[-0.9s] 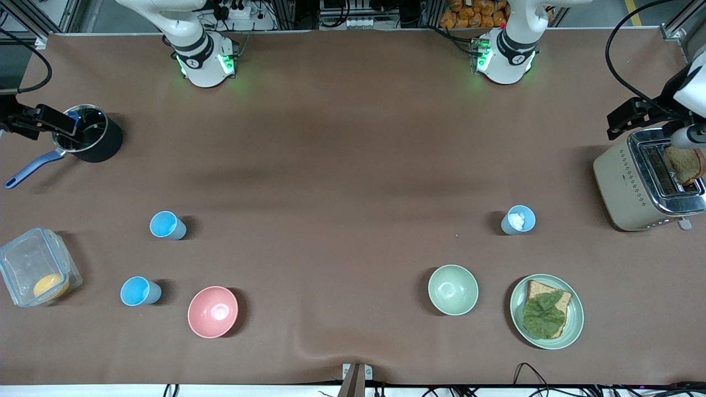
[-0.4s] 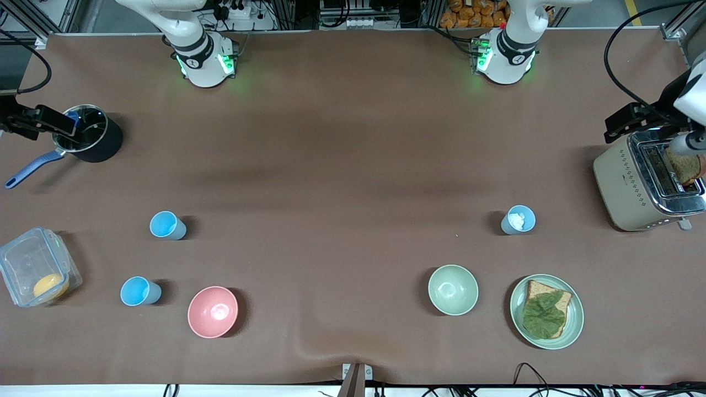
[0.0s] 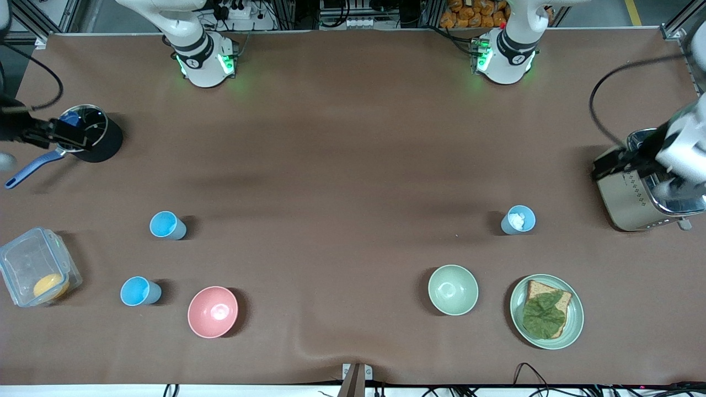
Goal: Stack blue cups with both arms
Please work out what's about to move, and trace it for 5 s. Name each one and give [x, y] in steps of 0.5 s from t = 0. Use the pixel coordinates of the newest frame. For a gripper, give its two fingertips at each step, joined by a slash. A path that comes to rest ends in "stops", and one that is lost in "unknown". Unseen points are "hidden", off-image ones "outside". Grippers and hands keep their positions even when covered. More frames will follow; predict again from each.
blue cup: [168, 226] [168, 226] [168, 226] [168, 226] [168, 226] [166, 227] [164, 228] [179, 222] [207, 212] [252, 206] [312, 194]
blue cup with white contents: [518, 221] [518, 221] [515, 220] [511, 220] [508, 219] [450, 215] [390, 210] [359, 204] [349, 197] stops
robot's left gripper: [594, 180]/[636, 177] [540, 211]/[574, 210] [521, 219]/[551, 217] [519, 215]/[542, 214] [518, 220]/[519, 220] [453, 213]/[454, 212] [392, 209]/[392, 209] [367, 201]/[368, 200] [355, 196]/[362, 194] [378, 211]/[407, 199] [470, 215]/[504, 199]
robot's right gripper: [51, 145]/[92, 147] [105, 188]/[140, 189] [121, 199]/[153, 201] [126, 215]/[156, 217] [134, 222]/[162, 224] [148, 223]/[157, 223] [152, 224]/[154, 224] [148, 219]/[150, 219] [194, 211]/[196, 210] [240, 204]/[241, 204] [299, 190]/[301, 190]

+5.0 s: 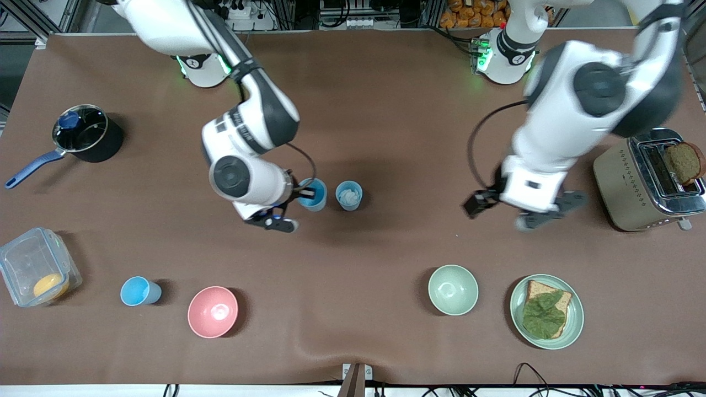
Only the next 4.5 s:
blue cup: [312, 194] [327, 192] [343, 190] [349, 190] stops
robot's left gripper: [470, 215]/[504, 199] [557, 193]/[598, 182] [606, 146]/[654, 139] [630, 129]/[679, 124] [635, 121]/[684, 115] [630, 118]/[679, 113] [622, 114]/[671, 110] [631, 119]/[679, 113] [625, 125]/[673, 120] [625, 124]/[673, 119]
robot's right gripper: [299, 190]/[301, 190] [331, 185]/[332, 185] [335, 183]/[337, 183] [329, 179]/[345, 185] [273, 195]/[304, 201] [183, 202]/[218, 201] [83, 187]/[123, 183] [34, 150]/[79, 150] [34, 139]/[78, 143] [38, 140]/[82, 143]

